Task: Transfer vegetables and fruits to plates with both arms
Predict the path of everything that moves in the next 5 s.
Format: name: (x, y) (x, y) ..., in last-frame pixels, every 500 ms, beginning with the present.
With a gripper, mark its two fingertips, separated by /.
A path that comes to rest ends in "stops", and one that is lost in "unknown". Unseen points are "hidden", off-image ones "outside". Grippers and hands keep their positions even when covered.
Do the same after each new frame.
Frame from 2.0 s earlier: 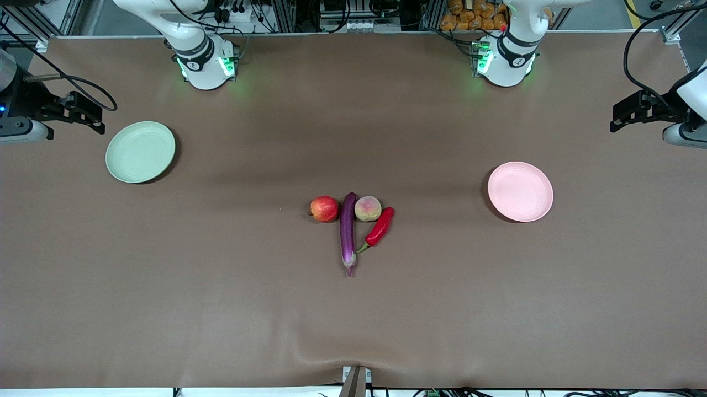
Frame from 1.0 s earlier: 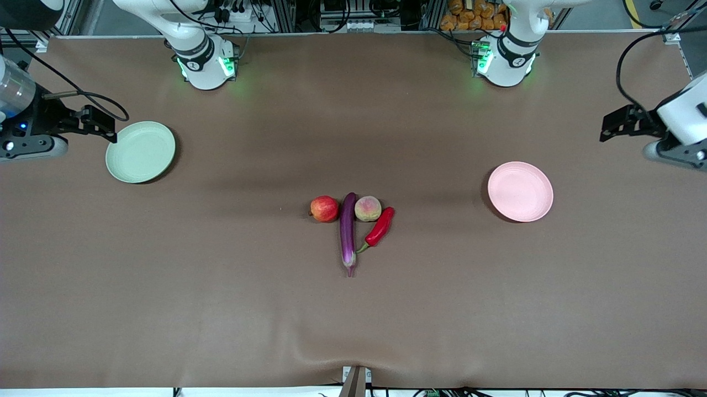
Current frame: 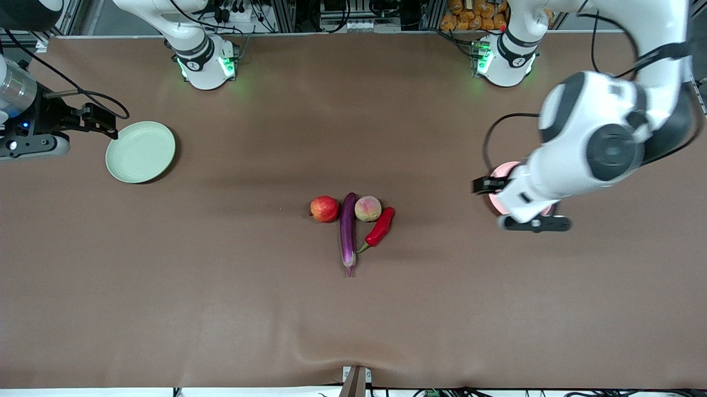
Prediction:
red chili pepper: (378, 228) (378, 228) (378, 228) (378, 228) (378, 228) (378, 228) (378, 229) (381, 233) (389, 242) (412, 241) (461, 225)
robot's left gripper: (479, 192)/(517, 192) (405, 194)/(440, 190) (350, 230)/(380, 219) (364, 246)/(392, 235) (365, 237)/(394, 231) (363, 230)/(392, 227) (371, 227)/(399, 229) (374, 227)/(397, 227) (377, 235)/(387, 233) (401, 243)/(412, 240) (458, 221)/(470, 217)
robot's right gripper: (70, 141)/(115, 135) (69, 138)/(113, 132) (69, 137)/(113, 132) (69, 137)/(113, 132) (68, 137)/(113, 132) (79, 146)/(121, 141) (98, 154)/(137, 148) (152, 154)/(188, 157) (213, 153)/(246, 164) (282, 170)/(309, 186) (307, 186)/(328, 204)

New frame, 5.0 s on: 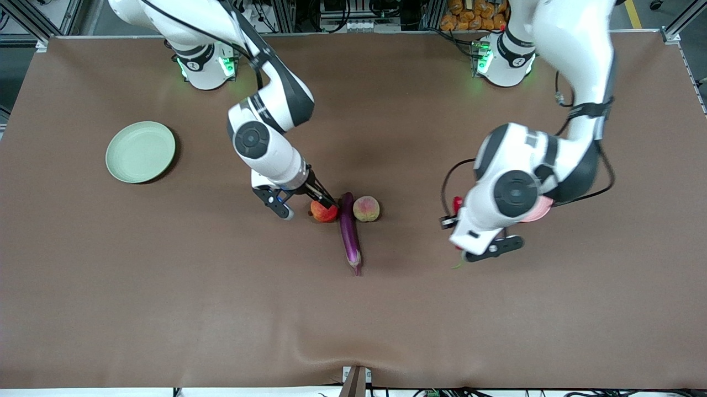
red pomegranate: (324, 208) (324, 208) (321, 208) (240, 172) (151, 135) (114, 135) (121, 140) (126, 138) stops
red chili pepper: (460, 226) (499, 208) (517, 195) (527, 193) (535, 193) hidden (538, 193) stops
robot's left gripper: (456, 222)/(468, 218) (494, 205)/(506, 201) (513, 193)/(524, 190) (524, 191)/(534, 186) (526, 189)/(544, 182) (505, 185)/(537, 177) (436, 194)/(468, 184) (373, 215)/(402, 202) (349, 246)/(374, 231) (341, 259)/(365, 244) (338, 255)/(361, 242)
robot's right gripper: (306, 185)/(328, 204) (312, 194)/(332, 212) (313, 198)/(329, 212) (222, 163)/(246, 175) (136, 126)/(163, 131) (98, 131)/(119, 130) (105, 138)/(125, 137) (104, 140)/(128, 138) (83, 135)/(109, 130) (115, 131)/(144, 133) (144, 128)/(174, 134)

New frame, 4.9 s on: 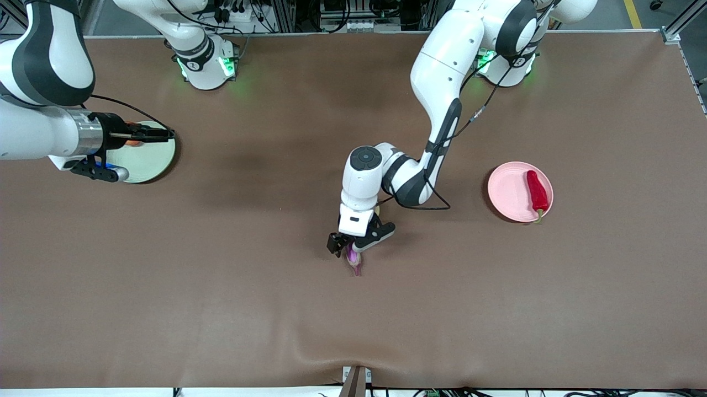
purple eggplant: (349, 232) (349, 232) (350, 231) (396, 226) (447, 212) (488, 199) (507, 195) stops
yellow-pink peach: hidden (367, 208) (367, 208) (367, 208) (367, 208) (367, 208) (367, 208) (366, 210) (344, 204) (280, 179) (216, 154)
robot's left gripper: (338, 255)/(362, 242) (341, 252)/(358, 244) (343, 253)/(353, 248) (405, 252)/(415, 243) (452, 234)/(463, 228) (490, 214)/(502, 211) (502, 211)/(514, 209) (505, 211)/(519, 209) (498, 212)/(528, 206) (502, 215)/(534, 209) (529, 200)/(565, 195)
robot's right gripper: (142, 127)/(172, 133) (162, 128)/(189, 137) (171, 129)/(198, 138) (219, 133)/(245, 148) (308, 153)/(328, 174) (345, 169)/(362, 188) (353, 194)/(367, 213) (360, 202)/(373, 218) (354, 204)/(366, 220) (295, 171)/(314, 187) (205, 146)/(230, 157)

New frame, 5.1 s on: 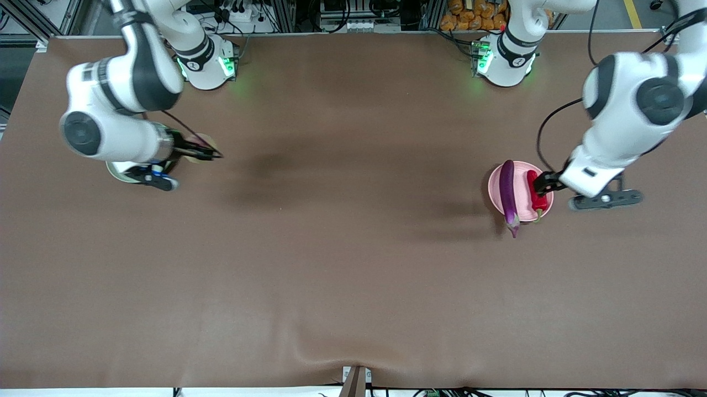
yellow-pink peach: (199, 148) (148, 147) (139, 150) stops
robot's left gripper: (542, 194)/(580, 190) (589, 158)/(635, 159) (591, 132)/(638, 133) (587, 121)/(635, 122) (585, 129)/(631, 129) (593, 137)/(639, 137) (596, 146)/(643, 146) (586, 145)/(633, 146) (586, 142)/(633, 144) (586, 133)/(634, 135) (586, 133)/(633, 135)
robot's right gripper: (185, 144)/(210, 152) (131, 146)/(152, 148) (122, 149)/(142, 150) (126, 151)/(148, 152) (114, 152)/(138, 150) (119, 141)/(149, 138) (97, 106)/(135, 105) (61, 82)/(102, 80) (60, 86)/(101, 84) (50, 90)/(94, 86) (33, 84)/(85, 80)

